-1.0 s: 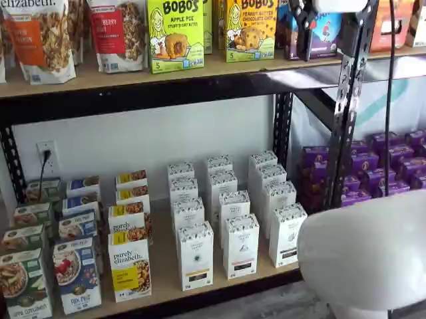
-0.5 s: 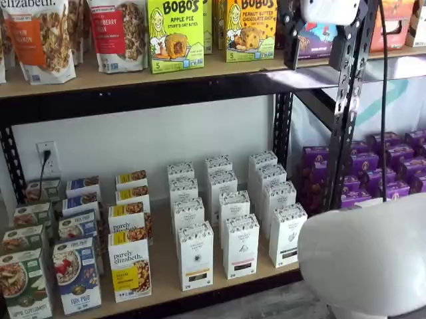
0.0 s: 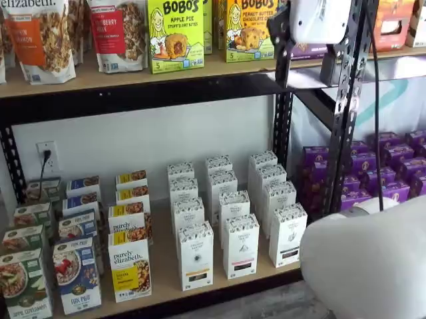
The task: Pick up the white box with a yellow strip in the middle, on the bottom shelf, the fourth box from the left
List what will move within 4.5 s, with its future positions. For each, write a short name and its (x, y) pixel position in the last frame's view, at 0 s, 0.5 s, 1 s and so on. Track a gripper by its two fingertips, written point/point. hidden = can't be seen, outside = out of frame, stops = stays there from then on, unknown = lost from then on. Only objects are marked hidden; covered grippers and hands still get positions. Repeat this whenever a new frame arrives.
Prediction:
gripper: (283, 82)/(324, 81) (269, 105)/(309, 104) (253, 122)/(290, 122) (233, 153)/(269, 150) (213, 180)/(248, 178) (206, 186)/(238, 181) (206, 204)/(235, 198) (198, 225)/(226, 221) (195, 232)/(222, 226) (194, 229)/(219, 223)

